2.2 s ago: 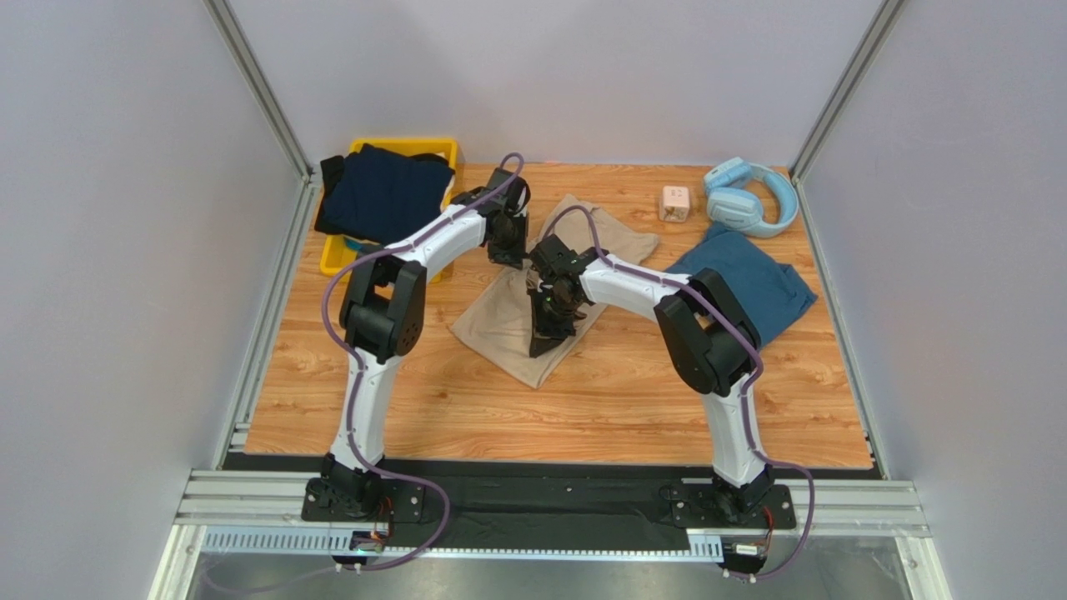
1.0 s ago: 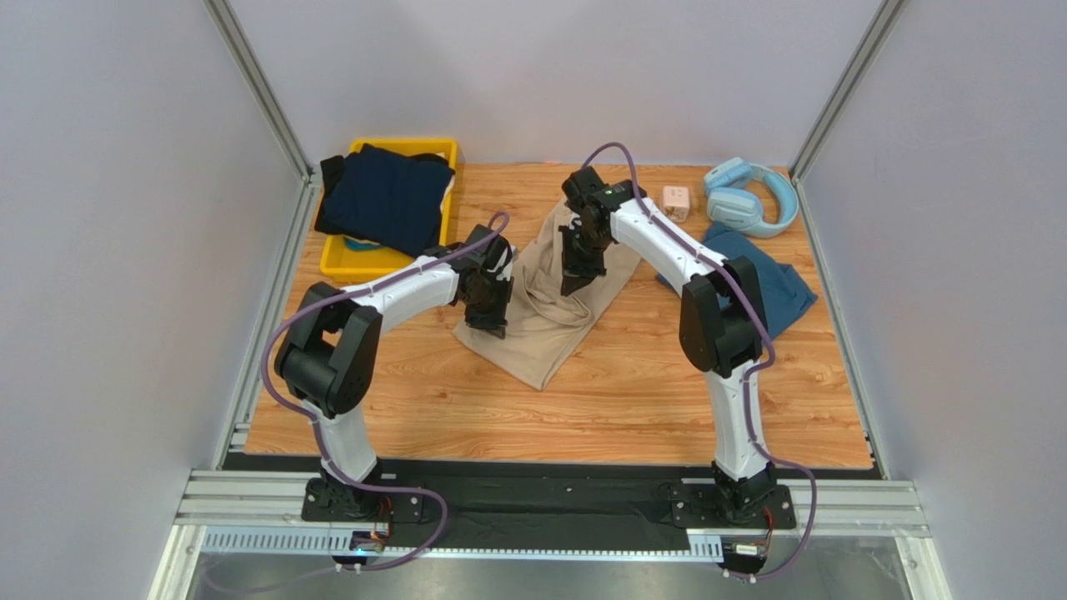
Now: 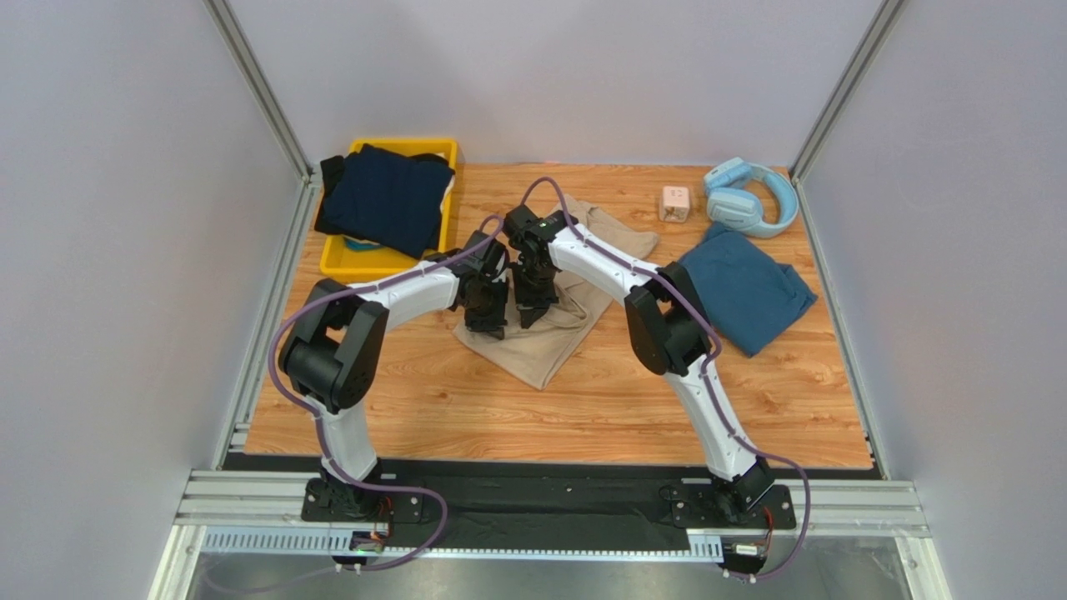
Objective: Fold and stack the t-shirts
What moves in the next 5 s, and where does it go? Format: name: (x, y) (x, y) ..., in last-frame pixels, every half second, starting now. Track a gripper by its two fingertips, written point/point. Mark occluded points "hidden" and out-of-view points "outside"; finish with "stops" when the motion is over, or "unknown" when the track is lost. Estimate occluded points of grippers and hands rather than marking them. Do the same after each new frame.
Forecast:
beige t-shirt: (554, 293) (554, 295) (553, 296) (545, 307) (544, 307) (544, 307) (543, 309) (540, 312) (541, 311) (546, 305) (550, 307)
robot's left gripper: (503, 336)/(503, 336) (504, 336)/(504, 336) (504, 343)/(504, 343) (486, 356)/(490, 357) (444, 302)/(462, 301) (445, 348)/(462, 346) (450, 361)/(465, 359) (459, 372)/(463, 372) (465, 372)/(465, 372) (456, 374)/(470, 371) (465, 374)/(480, 370)
robot's right gripper: (527, 325)/(527, 325) (562, 295)/(562, 295) (573, 290)/(573, 290) (572, 252)/(583, 251) (588, 356)/(604, 360) (570, 389)/(589, 395) (533, 402)/(552, 408) (538, 410)/(544, 412) (554, 405)/(554, 405) (586, 387)/(586, 387) (593, 394)/(606, 394)

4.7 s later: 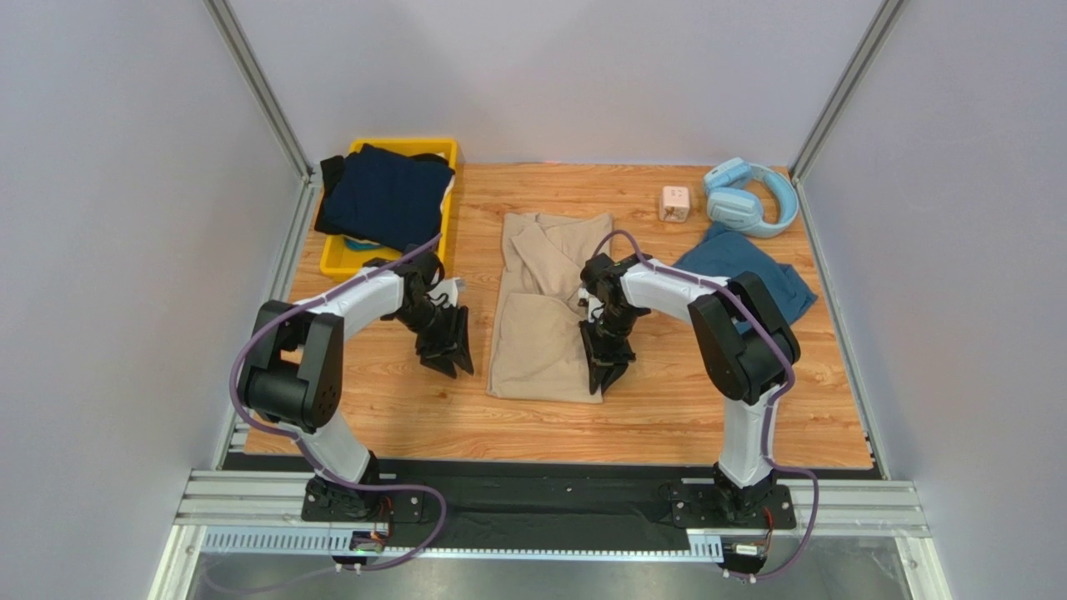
beige t-shirt: (550, 307) (550, 307) (552, 308) (552, 308) (552, 310) (552, 310) (555, 296) (553, 268) (548, 258) (558, 247) (566, 233)
robot's left gripper: (458, 375)/(472, 372) (478, 379)/(492, 376) (487, 388)/(502, 385) (483, 387)/(498, 385) (498, 398)/(501, 398) (500, 400)/(500, 400) (506, 372)/(506, 372) (496, 300)/(496, 300) (501, 250)/(501, 250) (515, 226)/(515, 226) (532, 209)/(532, 209)
robot's right gripper: (593, 392)/(598, 392) (593, 400)/(607, 400) (592, 408)/(606, 410) (593, 407)/(607, 409) (600, 407)/(605, 408) (606, 409)/(606, 409) (609, 380)/(609, 380) (604, 310)/(604, 310) (600, 273)/(600, 273) (610, 252)/(610, 252) (621, 226)/(621, 226)

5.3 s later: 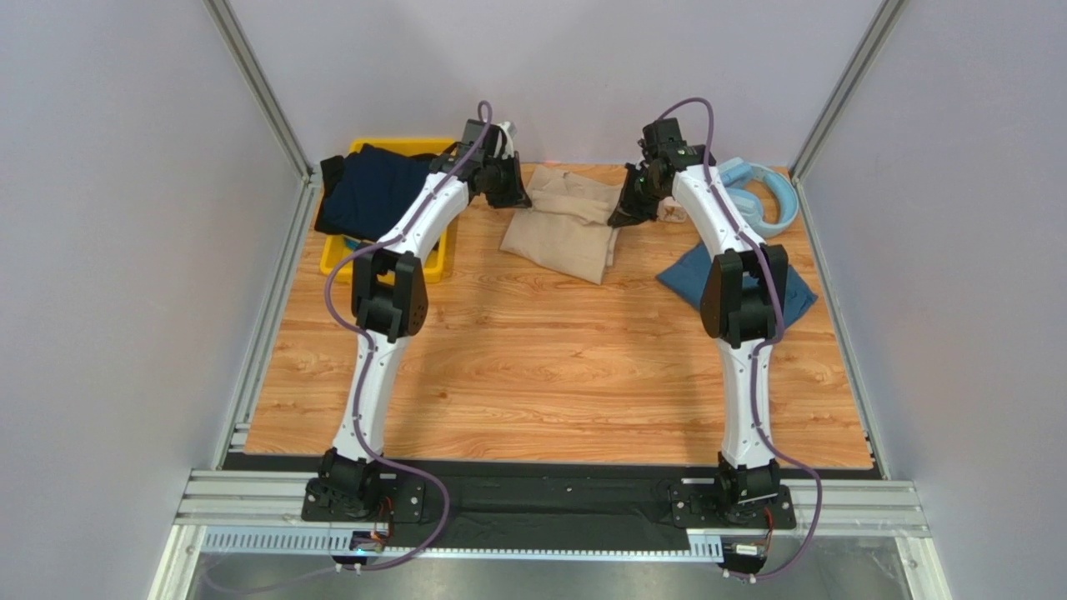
beige t-shirt: (565, 223) (565, 214) (566, 232) (565, 291) (553, 296) (547, 291) (551, 274) (559, 260) (572, 241) (584, 222) (584, 233)
robot's left gripper: (530, 204)/(530, 204) (531, 203)/(531, 203) (533, 245)/(533, 245) (535, 331)/(535, 331) (512, 317)/(512, 317) (505, 286)/(505, 286) (503, 246)/(503, 246) (522, 223)/(522, 223) (533, 189)/(533, 189) (549, 200)/(549, 200) (526, 273)/(526, 273)
robot's right gripper: (613, 225)/(613, 225) (611, 201)/(611, 201) (604, 241)/(604, 241) (600, 324)/(600, 324) (597, 319)/(597, 319) (597, 305)/(597, 305) (595, 279)/(595, 279) (606, 267)/(606, 267) (621, 227)/(621, 227) (633, 219)/(633, 219) (616, 292)/(616, 292)

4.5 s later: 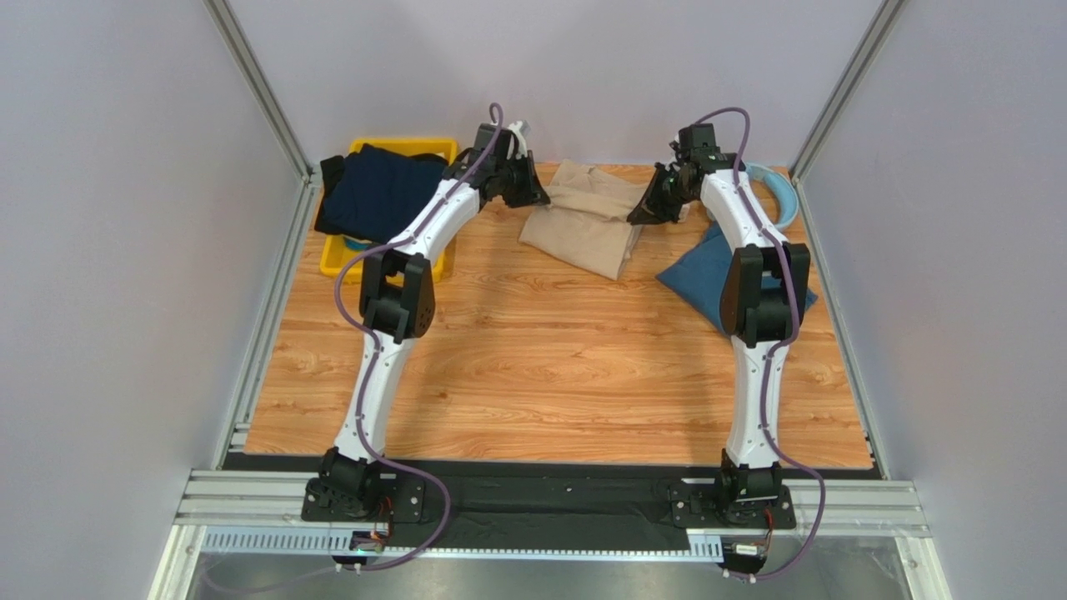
beige t-shirt: (585, 220) (584, 235) (560, 276) (568, 349) (575, 361) (570, 335) (568, 322) (573, 320) (579, 317) (570, 304) (551, 274)
robot's left gripper: (549, 201)/(549, 201) (523, 278)/(523, 278) (494, 319)/(494, 319) (468, 328)/(468, 328) (491, 318)/(491, 318) (498, 331)/(509, 330) (502, 341)/(514, 341) (508, 350)/(520, 350) (521, 341)/(531, 341) (527, 331)/(527, 331) (514, 268)/(514, 268)
robot's right gripper: (632, 221)/(632, 221) (614, 295)/(614, 295) (599, 330)/(599, 330) (621, 374)/(621, 374) (603, 349)/(603, 349) (589, 302)/(589, 302) (580, 286)/(580, 286) (589, 283)/(589, 283) (592, 282)/(592, 282) (591, 276)/(591, 276) (582, 246)/(582, 246)

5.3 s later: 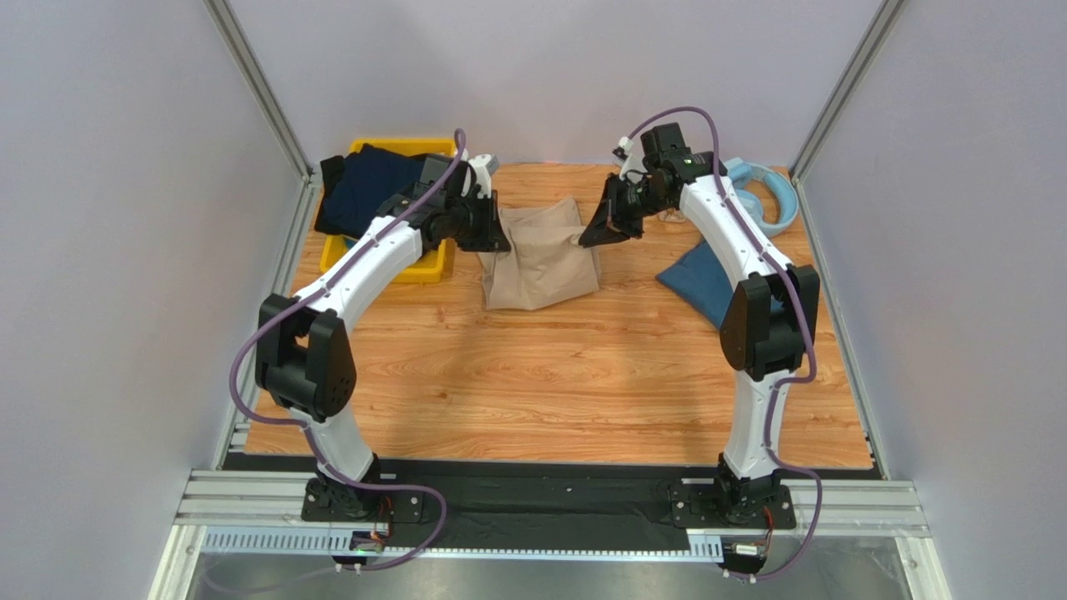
beige t-shirt: (540, 257) (537, 258) (537, 316) (532, 302) (529, 290) (532, 285) (532, 285) (532, 286) (531, 294) (539, 302) (541, 303)
robot's left gripper: (509, 247)/(509, 247) (500, 270)/(500, 270) (496, 277)/(496, 277) (499, 267)/(499, 267) (499, 245)/(499, 245) (498, 243)/(501, 243) (465, 231)/(474, 230) (501, 269)/(501, 269) (497, 317)/(497, 317) (478, 315)/(478, 315) (502, 308)/(502, 308)
robot's right gripper: (583, 244)/(583, 244) (597, 284)/(597, 284) (596, 290)/(596, 290) (575, 281)/(575, 281) (579, 264)/(579, 264) (589, 265)/(592, 267) (602, 233)/(609, 237) (557, 275)/(561, 277) (568, 327)/(569, 328) (581, 334)/(583, 335) (579, 320)/(581, 320)

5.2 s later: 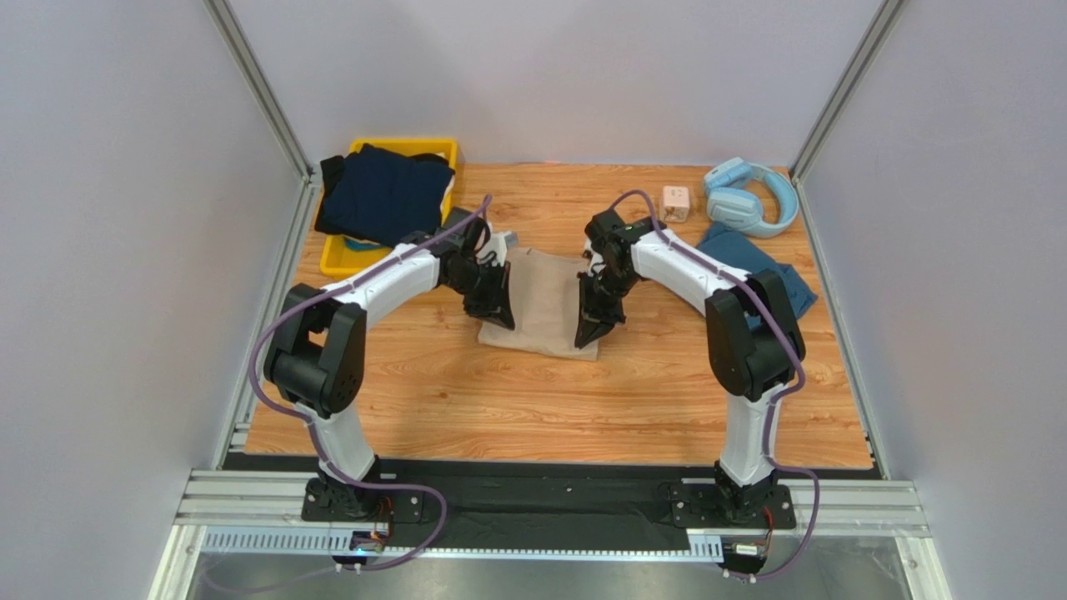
robot's left gripper: (513, 326)/(513, 326) (508, 351)/(508, 351) (496, 351)/(496, 351) (491, 348)/(491, 348) (524, 248)/(524, 248) (519, 283)/(519, 283) (493, 273)/(493, 273) (486, 254)/(492, 253) (482, 299)/(488, 297) (497, 314)/(501, 313) (526, 331)/(530, 332)
robot's right gripper: (578, 345)/(580, 345) (580, 363)/(580, 363) (594, 371)/(594, 371) (606, 338)/(607, 339) (591, 264)/(592, 264) (591, 283)/(592, 283) (617, 268)/(618, 268) (602, 285)/(609, 290) (577, 303)/(584, 311) (579, 301)/(585, 310) (586, 293)/(591, 304)

